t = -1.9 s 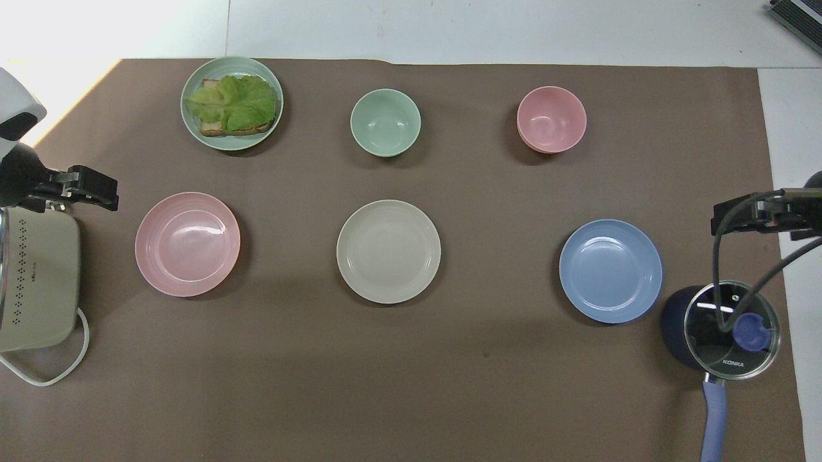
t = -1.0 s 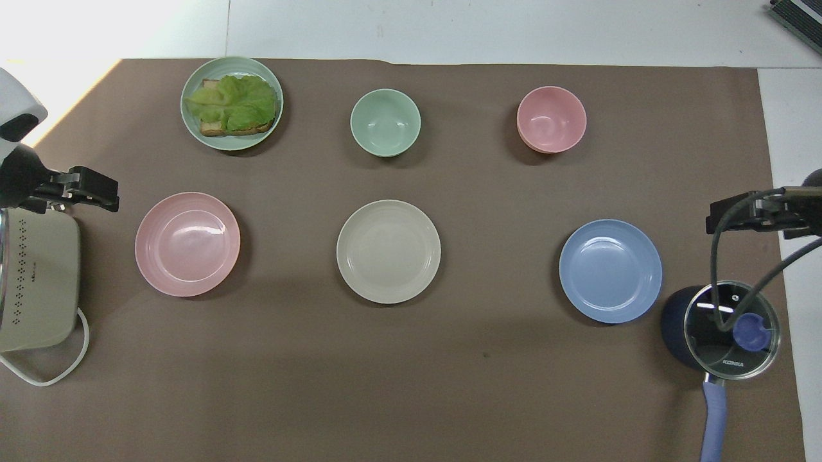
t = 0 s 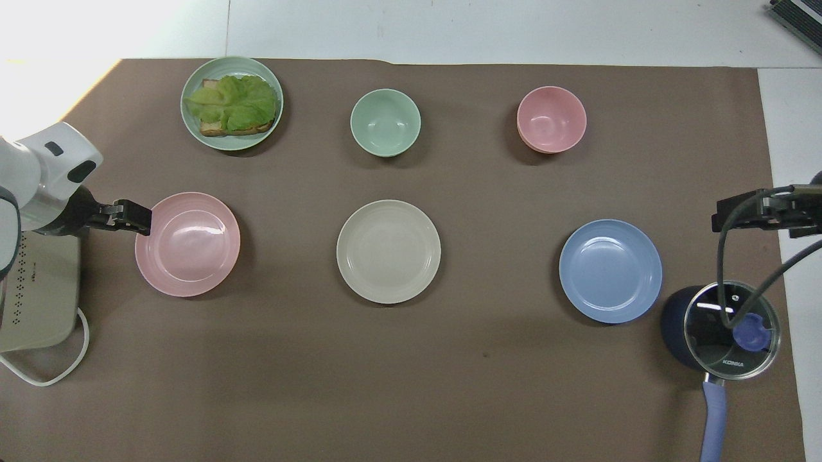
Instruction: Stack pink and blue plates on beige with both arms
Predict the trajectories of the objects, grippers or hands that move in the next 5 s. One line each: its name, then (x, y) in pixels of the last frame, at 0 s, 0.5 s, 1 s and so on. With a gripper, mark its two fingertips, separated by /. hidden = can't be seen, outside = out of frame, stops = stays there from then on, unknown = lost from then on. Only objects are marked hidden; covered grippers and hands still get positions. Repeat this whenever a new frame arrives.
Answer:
pink plate: (187, 244) (187, 244) (187, 244) (187, 244) (195, 247) (206, 246) (333, 243) (383, 249) stops
blue plate: (610, 271) (610, 271) (610, 271) (610, 271) (610, 271) (610, 271) (610, 271) (610, 271) (610, 271) (610, 271) (596, 262)
robot's left gripper: (145, 230)/(88, 234) (157, 246)/(107, 253) (165, 256)/(120, 271) (167, 265)/(134, 277) (150, 272)/(144, 274) (180, 258)/(178, 259) (298, 260)/(296, 261) (345, 263)/(330, 268) (287, 218)/(239, 231) (145, 218)/(83, 222) (113, 212)/(42, 216)
robot's right gripper: (791, 228)/(718, 223) (791, 228)/(718, 223) (793, 229)/(720, 223) (804, 227)/(731, 220) (811, 210)/(739, 204) (782, 214)/(718, 210) (723, 239)/(671, 237) (707, 249)/(662, 249) (675, 254)/(641, 256) (659, 258)/(637, 259) (638, 256)/(635, 256)

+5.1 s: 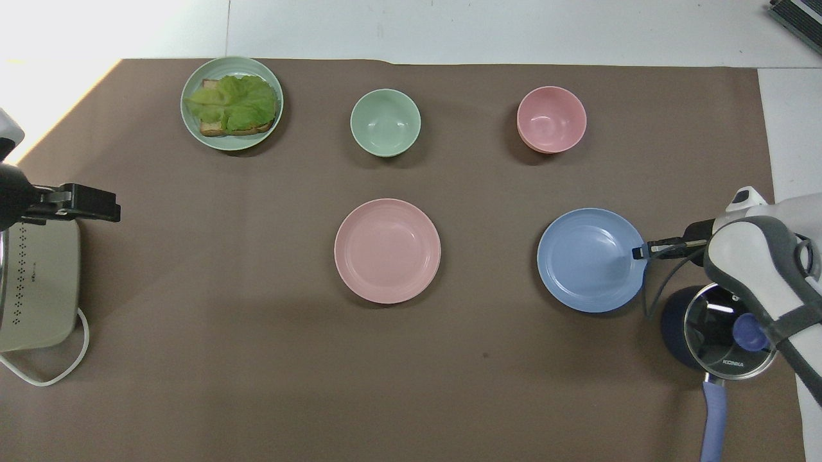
blue plate: (592, 259) (578, 246) (499, 226) (425, 231) (399, 248) (390, 255) stops
robot's right gripper: (638, 250)/(635, 250) (625, 232)/(623, 233) (554, 218)/(551, 219) (471, 232)/(468, 232) (451, 249)/(449, 249) (441, 257)/(438, 257) (441, 256)/(439, 256) (439, 254)/(432, 254) (474, 233)/(436, 226) (579, 203)/(533, 192) (737, 204)/(673, 193)

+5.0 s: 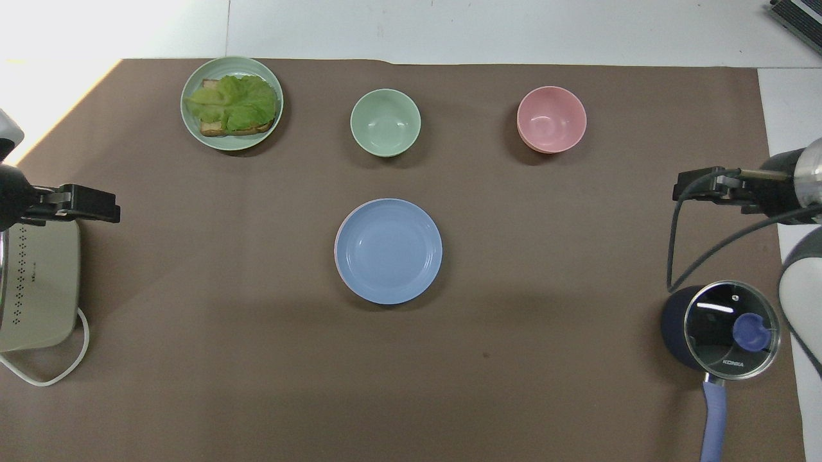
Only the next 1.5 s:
robot's right gripper: (744, 204)/(679, 193) (776, 218)/(703, 207) (775, 221)/(702, 210) (755, 240)/(681, 232)

